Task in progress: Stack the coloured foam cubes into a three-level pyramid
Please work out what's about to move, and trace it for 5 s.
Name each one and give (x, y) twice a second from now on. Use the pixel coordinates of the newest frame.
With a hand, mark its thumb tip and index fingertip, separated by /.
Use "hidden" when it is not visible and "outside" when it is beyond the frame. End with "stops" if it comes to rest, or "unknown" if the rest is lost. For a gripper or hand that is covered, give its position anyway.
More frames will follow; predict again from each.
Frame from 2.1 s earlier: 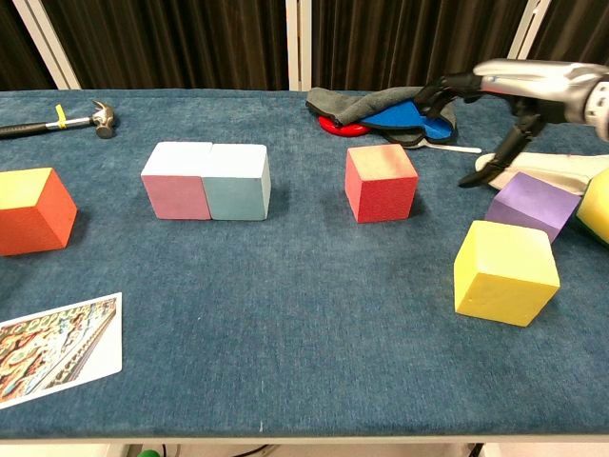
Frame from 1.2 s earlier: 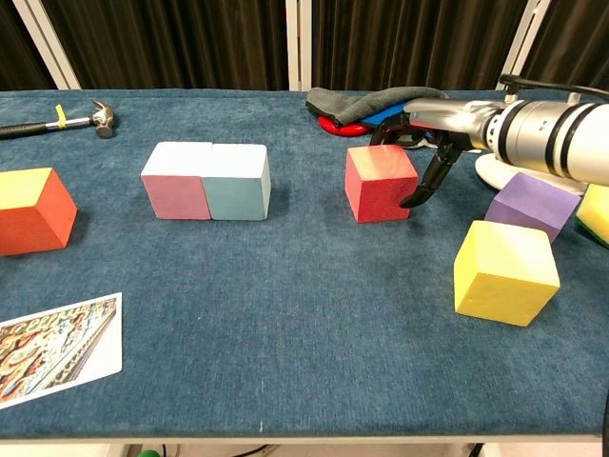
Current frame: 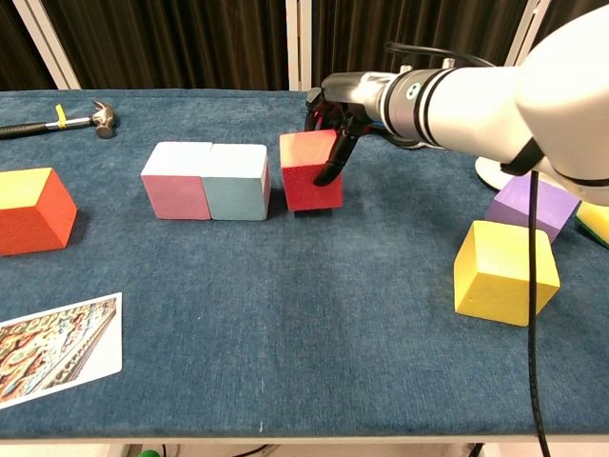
red foam cube: (311, 170) (298, 177) (292, 179) (289, 181) (287, 181) stops
right robot hand: (317, 183)/(311, 137) (303, 189)/(298, 143) (296, 190)/(292, 145) (294, 194)/(289, 147) (293, 196)/(286, 146) (305, 191)/(296, 135) (333, 174)/(325, 111) (326, 174)/(319, 113) (318, 177)/(314, 118) (390, 132)/(375, 68) outside

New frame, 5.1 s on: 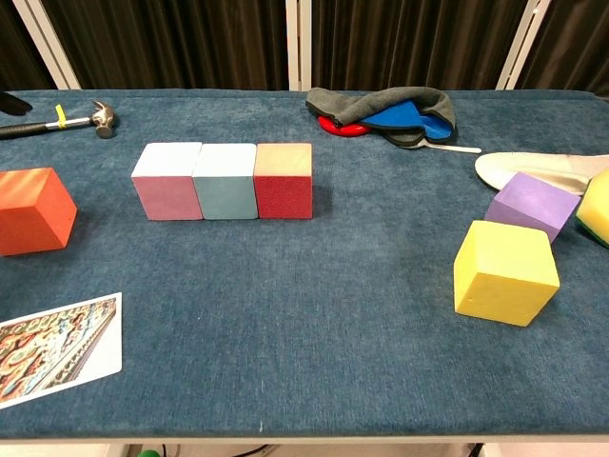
orange foam cube: (27, 211) (27, 211) (24, 181) (82, 94) (152, 97) (177, 120) (183, 130) stops
left robot hand: (0, 181)/(23, 112) (11, 233)/(45, 153) (10, 198)/(23, 147) (73, 108)/(75, 53) (147, 109)/(140, 53) (173, 132)/(165, 76) (180, 142)/(173, 88) stops

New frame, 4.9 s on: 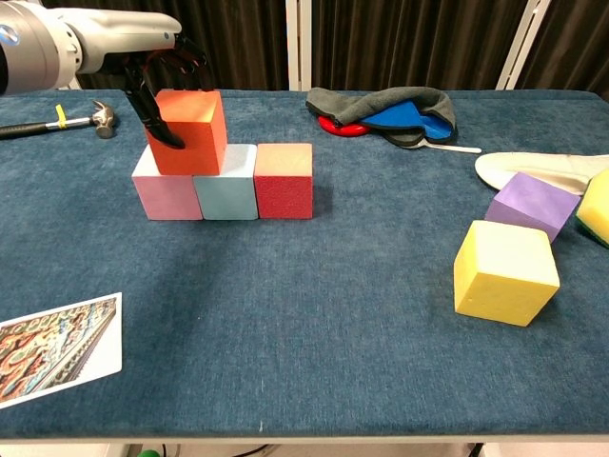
yellow foam cube: (504, 272) (504, 272) (504, 272) (504, 272) (504, 272) (504, 272) (491, 259) (438, 200) (365, 116) (298, 106) (290, 122)
left robot hand: (183, 146)/(176, 90) (186, 147)/(180, 88) (186, 143)/(188, 75) (146, 117)/(149, 39) (71, 90)/(58, 8) (31, 88)/(12, 8) outside outside outside outside outside
right robot hand: outside outside outside outside (607, 235)/(553, 154) (579, 269)/(477, 195) (540, 268)/(450, 212) (474, 214)/(415, 164) (383, 132)/(359, 80) (306, 123)/(297, 69) (296, 135)/(285, 82)

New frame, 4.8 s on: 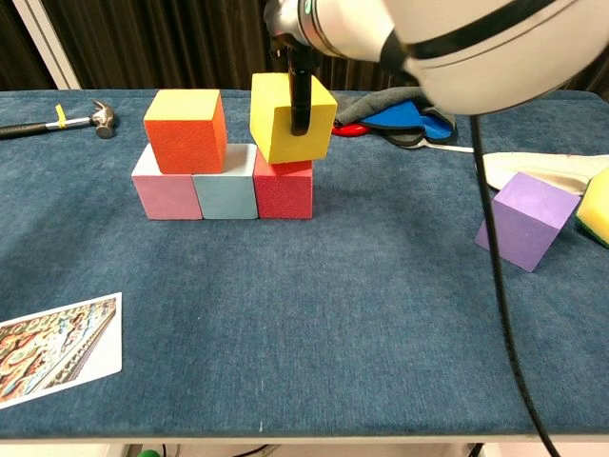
yellow foam cube: (292, 117) (286, 129) (286, 129) (286, 129) (283, 109) (282, 112) (273, 121) (264, 126) (254, 127) (247, 130) (243, 127)
right robot hand: (299, 132)/(288, 79) (291, 139)/(279, 86) (328, 123)/(290, 64) (332, 131)/(291, 78) (322, 118)/(299, 67) (313, 128)/(299, 72) (304, 135)/(290, 81) (294, 140)/(281, 87) (283, 140)/(272, 88) (276, 144)/(265, 90) (272, 141)/(261, 87)

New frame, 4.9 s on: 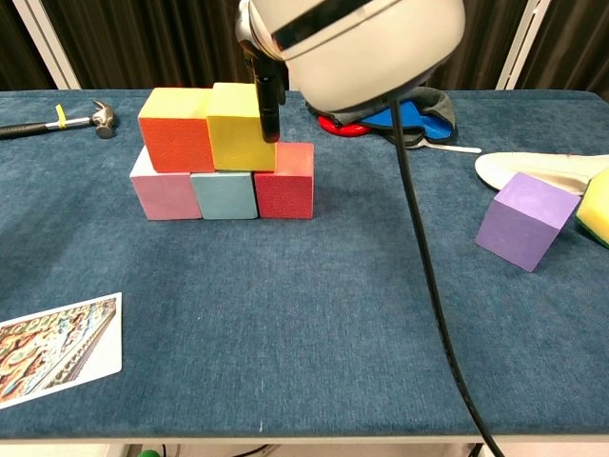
red foam cube: (284, 181) (284, 181) (284, 181) (284, 181) (284, 181) (277, 179) (272, 180) stops
pink foam cube: (168, 181) (168, 181) (168, 181) (168, 181) (168, 181) (163, 181) (158, 181) stops
light blue foam cube: (226, 181) (226, 181) (226, 181) (226, 181) (226, 181) (220, 181) (216, 181) stops
orange foam cube: (180, 129) (180, 130) (180, 130) (180, 130) (180, 130) (173, 130) (168, 131) stops
yellow foam cube: (243, 127) (245, 130) (245, 130) (245, 130) (245, 130) (238, 130) (234, 131) stops
purple foam cube: (526, 221) (526, 221) (526, 221) (526, 221) (526, 221) (526, 221) (526, 221) (526, 221) (526, 221) (526, 221) (495, 171)
right robot hand: (271, 140)/(261, 87) (274, 145)/(262, 89) (267, 149)/(257, 87) (335, 137)/(326, 75) (343, 151)/(340, 93) (315, 160)/(309, 102) (330, 146)/(318, 85) (428, 132)/(397, 59) (594, 160)/(525, 84) (579, 208)/(510, 153) (529, 185)/(470, 133)

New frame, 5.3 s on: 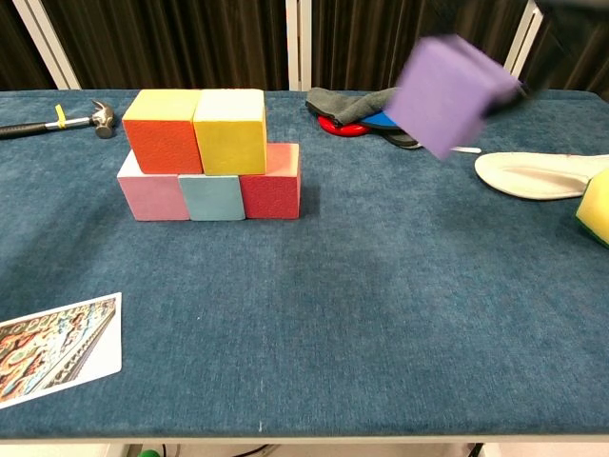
purple foam cube: (449, 95) (333, 18) (210, 47) (189, 72) (189, 72) (189, 68) (193, 53) (200, 38) (188, 53) (188, 62) (188, 65)
right robot hand: (487, 112)/(437, 46) (355, 27)/(328, 0) (229, 54)/(203, 5) (214, 67)/(185, 18) (220, 50)/(187, 1) (234, 61)/(198, 9) (232, 57)/(202, 11) (229, 45)/(206, 2) (216, 64)/(195, 12) (214, 75)/(193, 21) (213, 77)/(193, 23)

